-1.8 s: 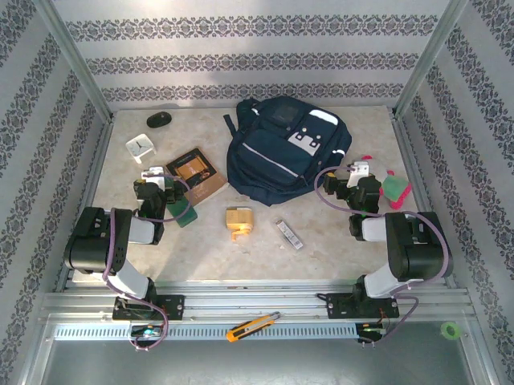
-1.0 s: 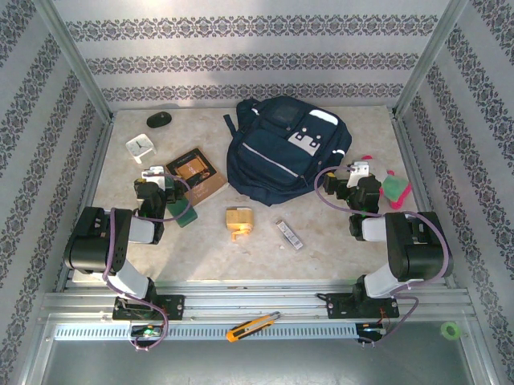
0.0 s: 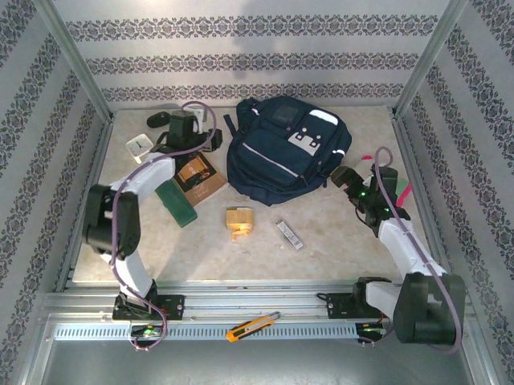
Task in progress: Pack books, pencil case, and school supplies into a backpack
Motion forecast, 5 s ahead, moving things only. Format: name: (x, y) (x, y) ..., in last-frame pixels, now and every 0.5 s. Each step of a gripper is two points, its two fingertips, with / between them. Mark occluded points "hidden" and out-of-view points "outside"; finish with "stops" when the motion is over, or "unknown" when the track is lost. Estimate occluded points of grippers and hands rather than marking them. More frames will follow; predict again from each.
navy blue backpack: (286, 150) (276, 154) (266, 158) (250, 166) (242, 170) (242, 170) (242, 167) (240, 161) (237, 157) stops
brown and black book: (196, 177) (194, 180) (192, 183) (179, 195) (171, 202) stops
green pencil case: (175, 201) (170, 202) (166, 204) (150, 210) (141, 214) stops
yellow pencil sharpener: (239, 221) (239, 223) (238, 225) (233, 236) (230, 243) stops
robot's left gripper: (202, 132)/(218, 133) (230, 154)/(240, 154) (230, 168)/(230, 168) (209, 191)/(210, 191) (198, 182)/(215, 187) (231, 188)/(236, 207) (244, 182)/(244, 202) (241, 168)/(241, 169) (227, 147)/(227, 148) (224, 141)/(224, 141) (230, 144)/(230, 144)
robot's right gripper: (336, 173)/(352, 190) (312, 171)/(322, 184) (302, 176)/(311, 185) (282, 183)/(292, 190) (284, 170)/(298, 176) (288, 183)/(303, 185) (289, 190)/(305, 190) (296, 183)/(312, 181) (290, 172)/(300, 160) (286, 162)/(287, 161) (285, 166)/(285, 166)

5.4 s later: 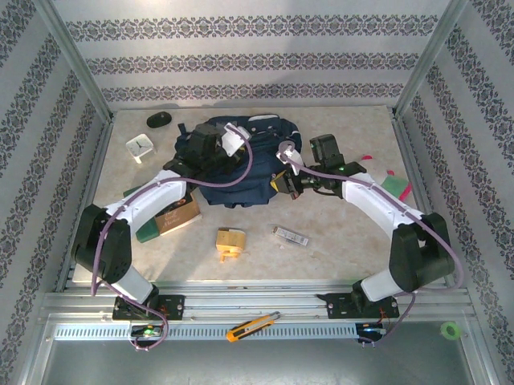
robot's left gripper: (242, 146)/(242, 147) (254, 153)/(255, 154) (260, 164)/(260, 165) (254, 161)/(255, 161) (231, 145)/(242, 154) (228, 180)/(241, 185) (239, 194)/(252, 198) (247, 194)/(253, 195) (245, 192)/(245, 192) (244, 196)/(245, 196) (246, 194)/(250, 195)
robot's right gripper: (272, 183)/(272, 183) (270, 187)/(270, 187) (286, 171)/(296, 178) (279, 167)/(284, 173) (267, 169)/(267, 169) (260, 166)/(260, 166) (260, 166)/(260, 166) stops

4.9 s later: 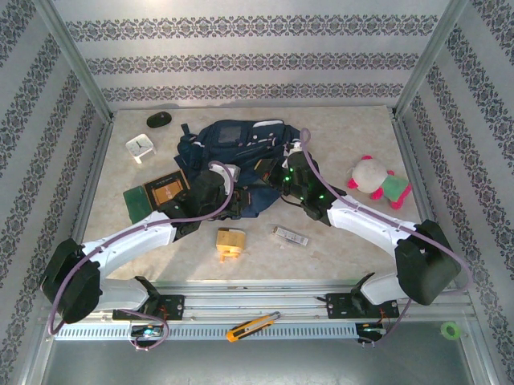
navy blue backpack: (240, 165) (240, 165) (239, 165) (247, 167) (256, 169) (266, 170) (268, 172) (268, 172) (268, 172) (266, 173) (265, 175)
robot's left gripper: (246, 195)/(249, 195) (244, 193)/(248, 193) (242, 191)/(242, 191) (231, 193)/(231, 193) (217, 191)/(217, 191) (230, 196)/(230, 196) (217, 201)/(229, 204) (224, 213)/(234, 212) (229, 208)/(230, 208) (226, 208)/(227, 208) (225, 208)/(225, 208)
robot's right gripper: (256, 165)/(256, 165) (255, 165)/(255, 165) (255, 165)/(255, 165) (260, 165)/(260, 165) (287, 157)/(287, 157) (302, 174)/(315, 177) (277, 199)/(291, 186) (264, 206)/(273, 191) (263, 202)/(272, 187) (243, 213)/(250, 198) (238, 212)/(240, 207)

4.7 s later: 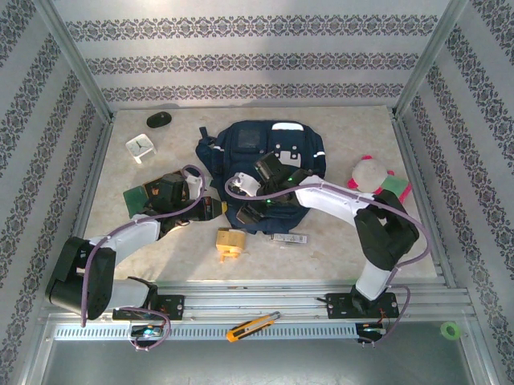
navy blue backpack: (265, 174) (264, 176) (265, 171) (265, 166) (265, 163) stops
robot's left gripper: (226, 207)/(226, 207) (221, 205)/(221, 205) (216, 182)/(217, 182) (210, 174)/(214, 175) (189, 166)/(200, 166) (188, 188)/(199, 186) (181, 185)/(195, 181) (160, 210)/(172, 200) (151, 216)/(163, 205) (153, 212)/(164, 202) (158, 214)/(169, 204)
robot's right gripper: (239, 215)/(246, 199) (241, 209)/(241, 209) (267, 194)/(267, 194) (274, 188)/(274, 188) (263, 176)/(263, 176) (256, 180)/(262, 168) (263, 182)/(275, 181) (207, 194)/(221, 195) (189, 200)/(204, 202) (188, 201)/(202, 202) (196, 205)/(203, 205)

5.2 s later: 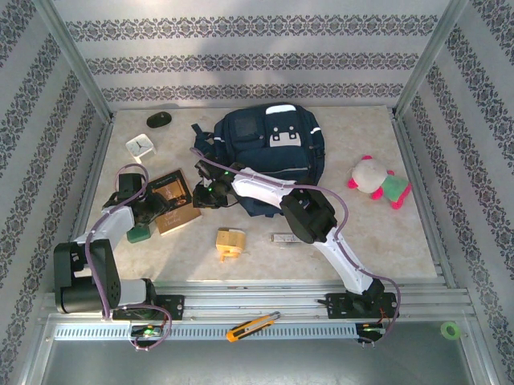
brown and black book: (173, 201) (173, 201) (173, 201) (173, 201) (174, 198) (179, 191) (185, 179) (200, 154) (239, 143) (246, 136) (251, 137)
robot's left gripper: (152, 215)/(164, 204) (155, 217)/(167, 206) (155, 215)/(167, 203) (152, 217)/(166, 205) (157, 220)/(168, 209) (164, 204)/(173, 194) (173, 199)/(175, 197) (179, 177)/(181, 176) (216, 163)/(217, 164) (224, 156)/(224, 158) (225, 156)/(225, 158)
robot's right gripper: (196, 205)/(203, 205) (197, 205)/(201, 205) (197, 205)/(201, 205) (197, 205)/(201, 206) (196, 206)/(199, 206) (200, 203)/(203, 204) (198, 205)/(202, 206) (214, 177)/(230, 178) (253, 159)/(272, 150) (250, 163)/(258, 154) (260, 161)/(261, 155)

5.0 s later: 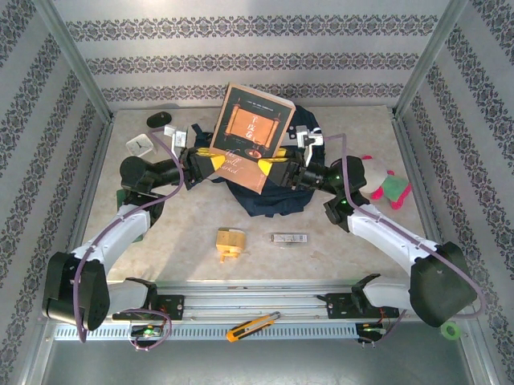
brown and black book: (251, 137) (251, 140) (263, 176) (249, 209) (255, 207) (264, 195) (268, 176) (275, 181) (279, 179) (293, 177) (313, 174)
robot's left gripper: (225, 156)/(225, 158) (222, 159)/(223, 165) (207, 166)/(218, 191) (229, 194)/(232, 222) (235, 209)/(235, 211) (239, 198)/(240, 202) (242, 180)/(243, 183) (245, 184)/(245, 187) (246, 183)/(246, 187) (236, 159)/(246, 177) (263, 165)/(270, 187)
robot's right gripper: (260, 161)/(261, 154) (260, 157)/(260, 156) (278, 189)/(279, 187) (272, 215)/(272, 212) (269, 212)/(270, 204) (300, 186)/(313, 169) (300, 183)/(309, 167) (295, 192)/(297, 179) (294, 187)/(295, 185) (322, 170)/(323, 169) (344, 174)/(345, 176)

